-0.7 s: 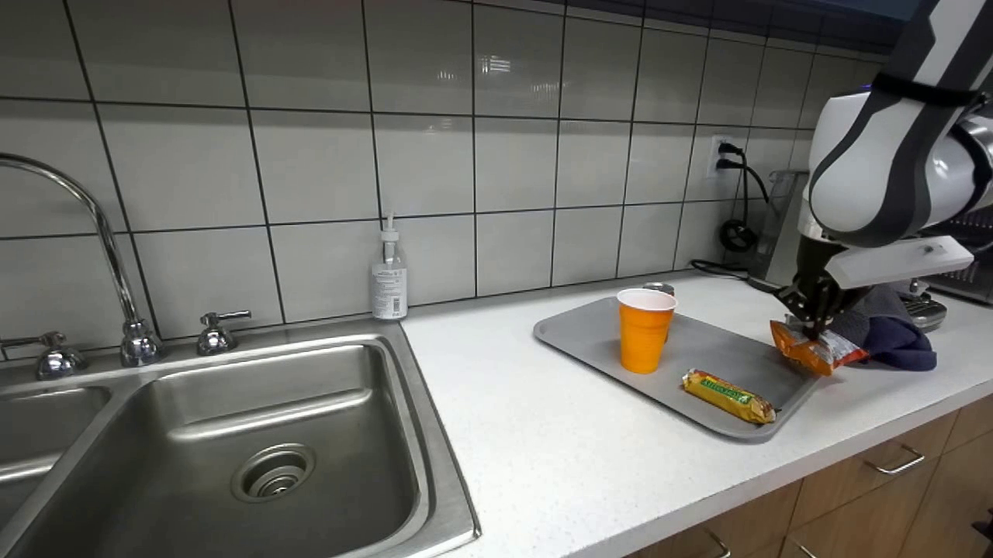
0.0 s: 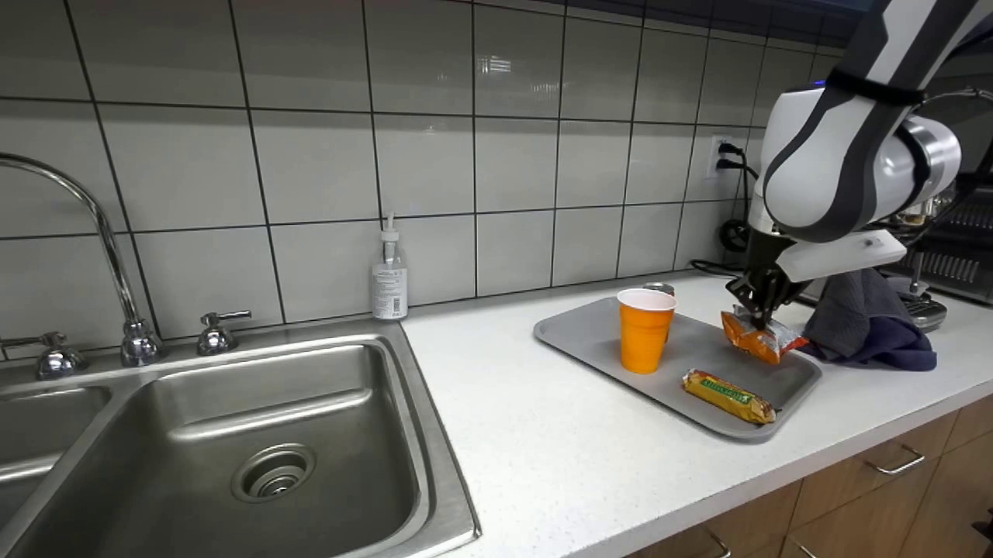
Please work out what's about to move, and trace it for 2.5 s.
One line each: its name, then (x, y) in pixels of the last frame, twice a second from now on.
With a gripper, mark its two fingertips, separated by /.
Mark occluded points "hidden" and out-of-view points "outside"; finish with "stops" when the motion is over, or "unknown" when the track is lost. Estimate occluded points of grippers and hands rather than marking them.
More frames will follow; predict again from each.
orange snack bag: (762, 336) (743, 348) stops
gripper: (760, 326)/(759, 326) (743, 336)/(743, 336) (752, 329)/(729, 337) (744, 310)/(705, 327) (756, 298)/(718, 316) (754, 291)/(723, 312)

